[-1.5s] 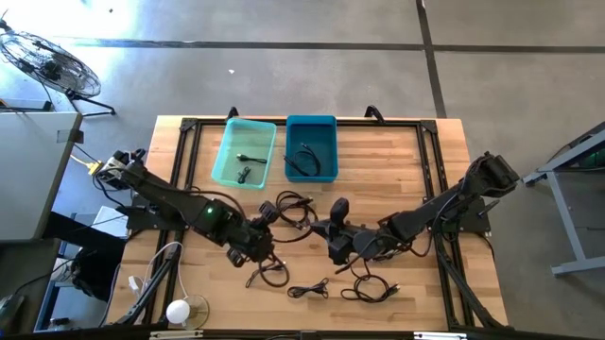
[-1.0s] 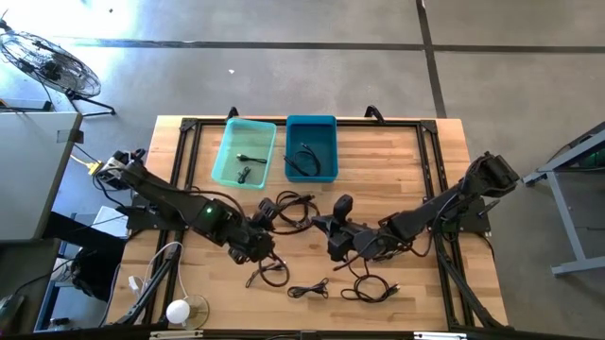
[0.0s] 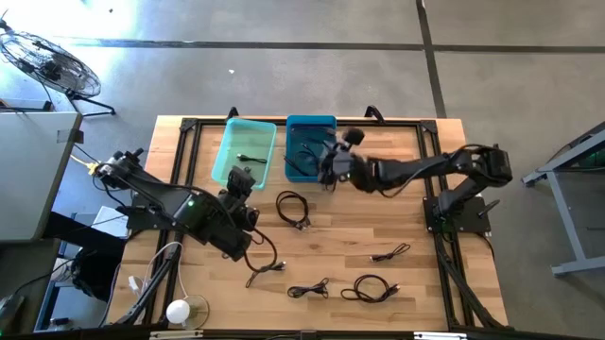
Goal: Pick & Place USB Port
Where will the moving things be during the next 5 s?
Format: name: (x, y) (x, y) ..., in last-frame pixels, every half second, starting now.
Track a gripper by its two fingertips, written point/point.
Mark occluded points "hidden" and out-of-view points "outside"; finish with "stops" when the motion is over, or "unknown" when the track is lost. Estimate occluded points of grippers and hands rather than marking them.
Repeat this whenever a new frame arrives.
robot's left gripper: (254, 180)/(251, 188) (253, 179)/(249, 186) (253, 179)/(250, 186) (252, 182)/(249, 189) (251, 185)/(247, 193) (248, 201)/(243, 210) (249, 205)/(243, 213) (256, 214)/(250, 221) (257, 215)/(251, 223) stops
robot's right gripper: (323, 143)/(323, 143) (322, 137)/(322, 137) (322, 139)/(322, 139) (321, 141)/(323, 139) (316, 145)/(318, 142) (315, 216)/(313, 212) (355, 264)/(354, 260) (387, 254)/(387, 253) (383, 259)/(383, 258) (383, 258)/(385, 247) (392, 261)/(390, 249)

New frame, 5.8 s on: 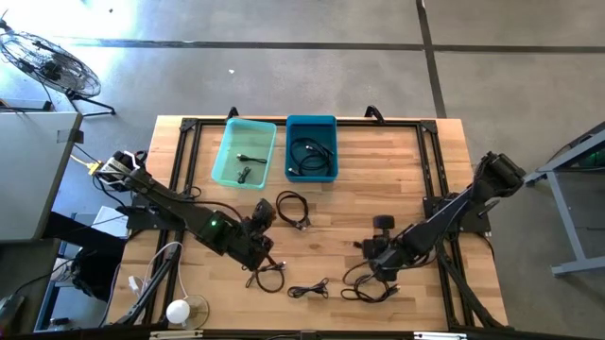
thin black USB cable: (371, 246) (352, 260) (333, 275) (327, 275) (324, 269) (322, 266) (320, 265) (298, 229) (269, 184) hidden hidden
robot's left gripper: (277, 217)/(272, 224) (306, 242)/(302, 249) (316, 267)/(310, 276) (323, 269)/(316, 278) (319, 279)/(310, 288) (320, 279)/(312, 287) (321, 277)/(320, 278) (319, 262)/(317, 264) (256, 166)/(256, 168) (258, 144)/(258, 146) (251, 145)/(251, 146)
robot's right gripper: (369, 248)/(369, 247) (341, 256)/(341, 254) (330, 278)/(330, 277) (323, 279)/(323, 278) (319, 272)/(319, 271) (317, 268)/(316, 267) (318, 268)/(317, 265) (321, 257)/(320, 243) (330, 236)/(332, 221) (330, 235)/(332, 223) (331, 237)/(332, 226)

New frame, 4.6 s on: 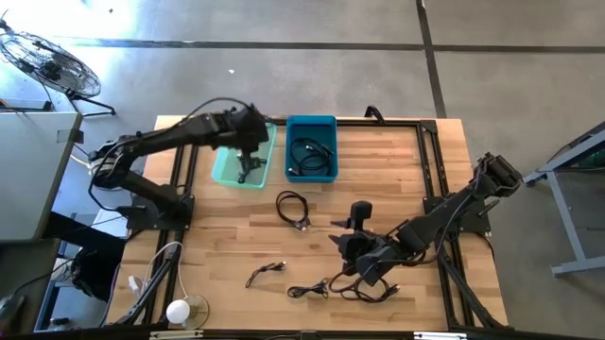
robot's left gripper: (257, 141)/(258, 143) (251, 147)/(251, 149) (251, 145)/(252, 153) (256, 169)/(254, 180) (251, 254)/(247, 267) (257, 262)/(254, 275) (256, 265)/(254, 277) (256, 268)/(254, 280) (257, 268)/(255, 281) stops
robot's right gripper: (330, 234)/(332, 223) (331, 239)/(332, 228) (332, 239)/(333, 228) (334, 237)/(335, 227) (332, 240)/(333, 229) (330, 241)/(331, 230) (330, 246)/(330, 236) (329, 247)/(329, 237) (329, 249)/(329, 239) stops

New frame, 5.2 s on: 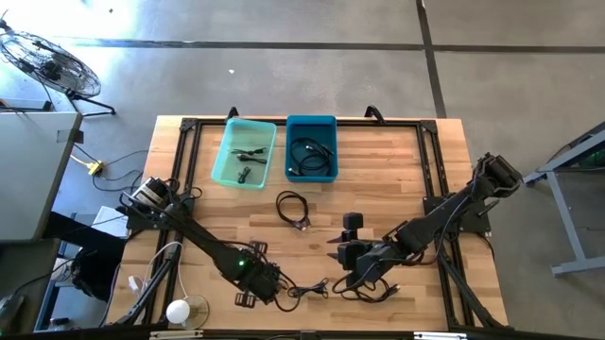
thin black USB cable: hidden hidden (265, 238) (255, 202) (242, 154) (244, 156) (244, 160) (244, 168) stops
robot's left gripper: (260, 274)/(260, 275) (261, 272)/(261, 272) (253, 237)/(253, 237) (260, 177)/(260, 177) (230, 144)/(230, 144) (243, 151)/(243, 151) (245, 148)/(245, 152) (250, 143)/(249, 154) (267, 168)/(263, 180) (264, 248)/(254, 257) (274, 228)/(265, 236)
robot's right gripper: (328, 254)/(327, 243) (328, 254)/(327, 243) (328, 252)/(327, 242) (328, 250)/(328, 240) (333, 248)/(333, 238) (333, 247)/(333, 237) (333, 248)/(333, 238) (334, 247)/(334, 237) stops

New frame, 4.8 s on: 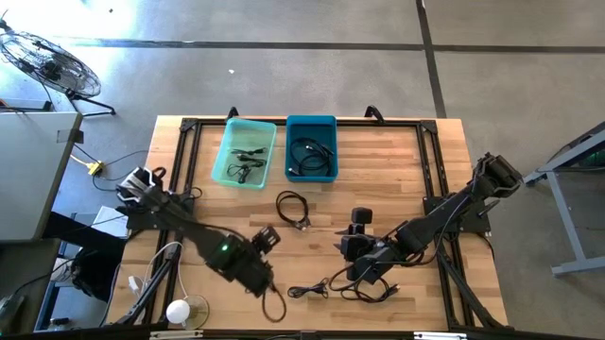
coiled thick black cable: (293, 209) (293, 209) (293, 209) (292, 209) (292, 210) (295, 211) (303, 212) (311, 223) (314, 239) (312, 252) (313, 250)
robot's left gripper: (268, 243)/(259, 250) (282, 213)/(273, 220) (293, 216)/(284, 223) (290, 219)/(281, 225) (288, 215)/(280, 222) (285, 215)/(284, 216) (292, 215)/(292, 216) (304, 234)/(304, 234) (302, 245)/(302, 245) (300, 257)/(300, 257) (300, 259)/(299, 259)
robot's right gripper: (335, 244)/(336, 234) (341, 243)/(342, 233) (346, 247)/(347, 237) (346, 246)/(347, 236) (346, 246)/(347, 236) (346, 245)/(347, 235) (345, 227)/(349, 218) (334, 249)/(335, 239) (341, 258)/(339, 251) (335, 267)/(331, 262) (325, 255)/(321, 251)

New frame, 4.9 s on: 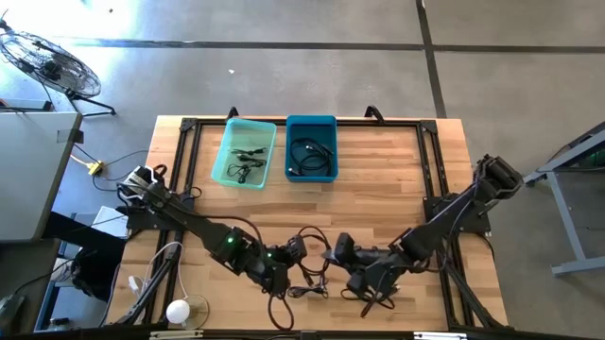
coiled thick black cable: (313, 252) (315, 243) (312, 193) (310, 162) stops
robot's left gripper: (299, 259)/(299, 259) (303, 249)/(300, 251) (287, 212)/(285, 213) (279, 228)/(279, 229) (280, 229)/(280, 231) (280, 230)/(278, 232) (273, 237)/(271, 239) (269, 244)/(267, 247) stops
robot's right gripper: (326, 259)/(322, 255) (322, 235)/(322, 234) (320, 189)/(319, 188) (319, 154)/(319, 153) (317, 162)/(317, 161) (312, 159)/(315, 148) (323, 167)/(325, 150) (378, 244)/(372, 226) (374, 289)/(367, 277) (374, 289)/(370, 282) (371, 297)/(368, 291)

